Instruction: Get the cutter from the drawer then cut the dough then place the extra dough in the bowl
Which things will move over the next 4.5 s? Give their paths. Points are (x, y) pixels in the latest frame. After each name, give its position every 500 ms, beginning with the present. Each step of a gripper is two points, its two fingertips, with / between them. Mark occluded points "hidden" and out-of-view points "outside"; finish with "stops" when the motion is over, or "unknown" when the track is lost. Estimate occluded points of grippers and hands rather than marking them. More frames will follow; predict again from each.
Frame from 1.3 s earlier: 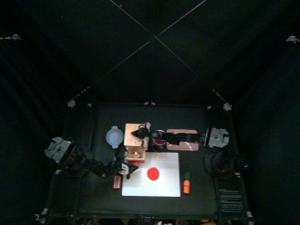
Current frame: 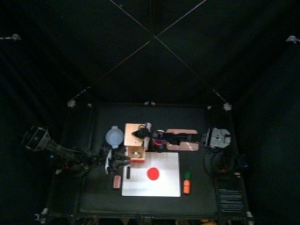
small metal dough cutter: (136, 155) (136, 155) (136, 155) (136, 155) (136, 155) hidden hidden (134, 154) (136, 152) (150, 152)
left gripper: (130, 158)/(130, 163) (129, 153)/(129, 157) (129, 156)/(129, 162) (127, 155)/(126, 162) (124, 153)/(123, 160) (122, 152)/(121, 159) (122, 150)/(122, 157) (122, 150)/(122, 156) (122, 149)/(122, 155) (122, 148)/(122, 154)
right gripper: (132, 133)/(132, 134) (130, 138)/(130, 139) (134, 148)/(134, 150) (135, 150)/(135, 153) (135, 151)/(135, 154) (135, 152)/(135, 155) (135, 152)/(135, 154) (133, 153)/(133, 154) (134, 151)/(134, 152) (149, 151)/(149, 152)

